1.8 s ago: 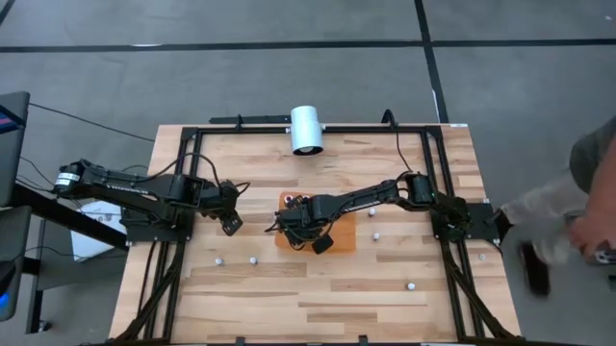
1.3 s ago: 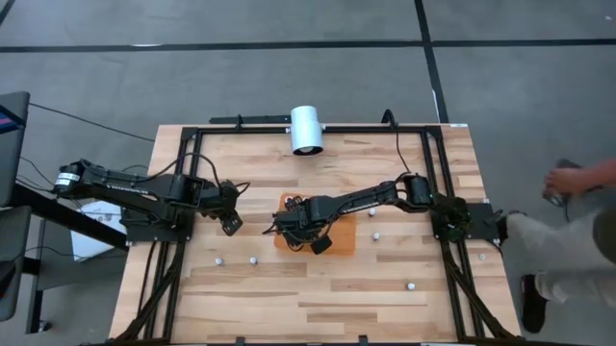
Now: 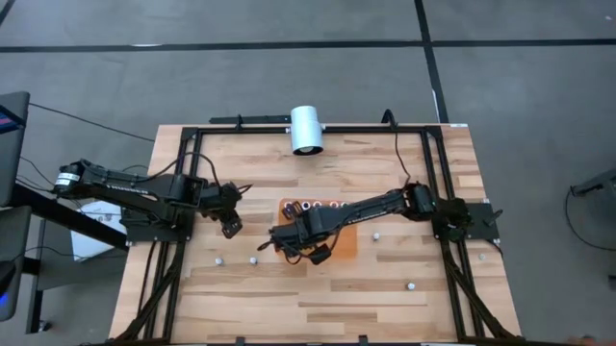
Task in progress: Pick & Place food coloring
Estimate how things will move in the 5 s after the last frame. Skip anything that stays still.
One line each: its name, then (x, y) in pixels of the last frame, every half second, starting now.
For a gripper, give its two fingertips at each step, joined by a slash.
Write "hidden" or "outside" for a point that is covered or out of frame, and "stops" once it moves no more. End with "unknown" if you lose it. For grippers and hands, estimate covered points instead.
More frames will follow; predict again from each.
robot's left gripper: (237, 213)/(241, 220) (240, 218)/(244, 226) (252, 237)/(252, 245) (262, 243)/(260, 250) (261, 243)/(261, 249) (264, 238)/(264, 243) (265, 235)/(266, 239) (269, 239)/(269, 243) stops
robot's right gripper: (302, 235)/(300, 232) (300, 240)/(298, 236) (291, 231)/(290, 228) (289, 235)/(287, 232) (276, 240)/(274, 236) (272, 238)/(271, 235) stops

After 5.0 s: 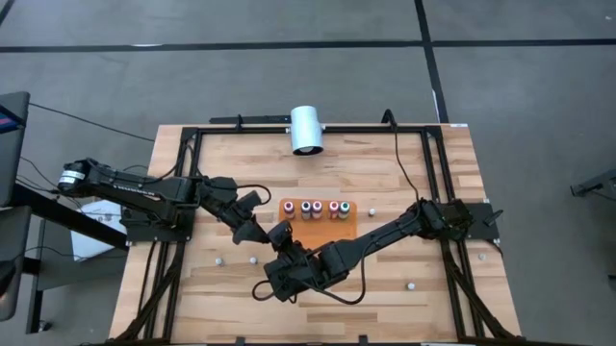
food coloring bottle with white cap: hidden hidden (272, 231) (277, 233) (281, 237) (281, 238) (280, 239) (283, 237) (286, 234) (292, 234) (295, 235)
robot's left gripper: (270, 238)/(270, 240) (271, 236)/(271, 238) (272, 231)/(273, 233) (281, 234)/(281, 238) (283, 236)/(283, 240) (283, 237)/(283, 241) (283, 238)/(283, 242) (283, 237)/(283, 241) (288, 233)/(287, 237) (296, 231)/(296, 235) (299, 232)/(298, 237)
robot's right gripper: (270, 237)/(269, 234) (274, 238)/(272, 232) (292, 233)/(290, 224) (309, 247)/(309, 235) (308, 245)/(308, 234) (306, 230)/(308, 220) (299, 237)/(300, 227) (310, 233)/(312, 223) (319, 240)/(321, 230) (308, 233)/(309, 224) (305, 230)/(307, 220)

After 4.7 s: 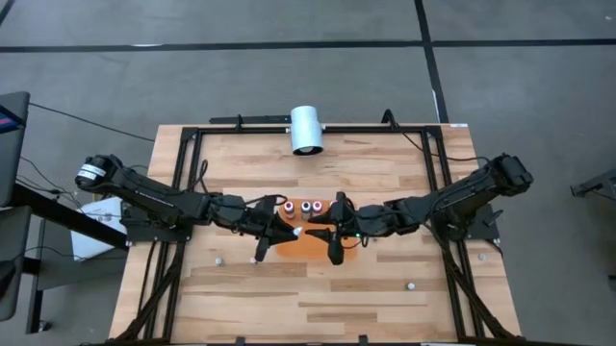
robot's right gripper: (306, 232)/(307, 223) (304, 229)/(307, 216) (302, 228)/(304, 214) (302, 229)/(304, 217) (303, 232)/(305, 219) (304, 237)/(306, 223) (302, 225)/(304, 212) (304, 232)/(304, 219) (303, 231)/(303, 219) (301, 226)/(302, 214) (300, 219)/(302, 207)

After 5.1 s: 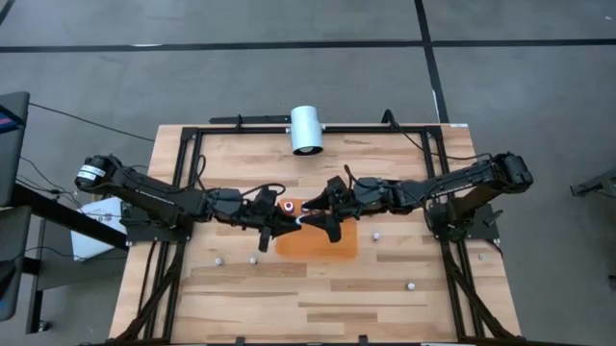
food coloring bottle with white cap: (298, 223) (299, 219) (299, 218) (299, 219) (300, 218) (307, 232) (309, 248) stops
robot's left gripper: (302, 222)/(302, 225) (302, 218)/(302, 222) (303, 218)/(303, 221) (302, 219)/(302, 223) (302, 217)/(302, 227) (303, 219)/(301, 228) (302, 222)/(300, 231) (290, 237)/(290, 247) (274, 245)/(276, 256) (256, 249)/(260, 260) (245, 249)/(249, 260)
robot's right gripper: (300, 219)/(302, 207) (300, 215)/(301, 208) (300, 213)/(301, 211) (300, 213)/(301, 211) (300, 211)/(301, 209) (302, 210)/(302, 210) (302, 213)/(302, 213) (305, 222)/(305, 222) (312, 235)/(312, 235) (324, 244)/(324, 244) (335, 242)/(335, 242)

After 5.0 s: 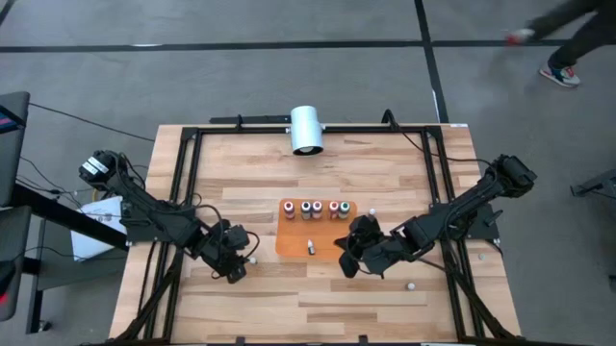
robot's left gripper: (245, 249)/(249, 260) (244, 234)/(247, 246) (235, 209)/(239, 220) (232, 210)/(234, 218) (232, 211)/(234, 220) (232, 211)/(234, 220) (232, 213)/(234, 221) stops
robot's right gripper: (335, 242)/(335, 242) (348, 229)/(348, 229) (379, 217)/(379, 217) (384, 216)/(384, 216) (377, 213)/(382, 207) (375, 214)/(383, 206) (371, 214)/(379, 206) (370, 215)/(379, 206) (366, 214)/(376, 205) stops

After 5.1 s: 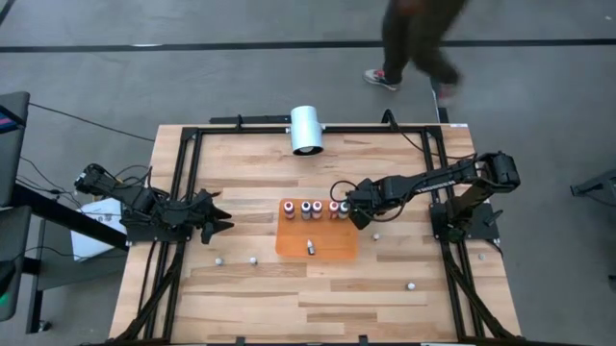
robot's right gripper: (366, 211)/(376, 204) (367, 212)/(377, 205) (368, 212)/(376, 206) (369, 217)/(377, 211) (367, 214)/(375, 208) (369, 212)/(372, 209) (371, 212)/(374, 210) (373, 213)/(376, 210) (369, 220)/(372, 217) (351, 236)/(354, 233) (334, 242)/(337, 238)

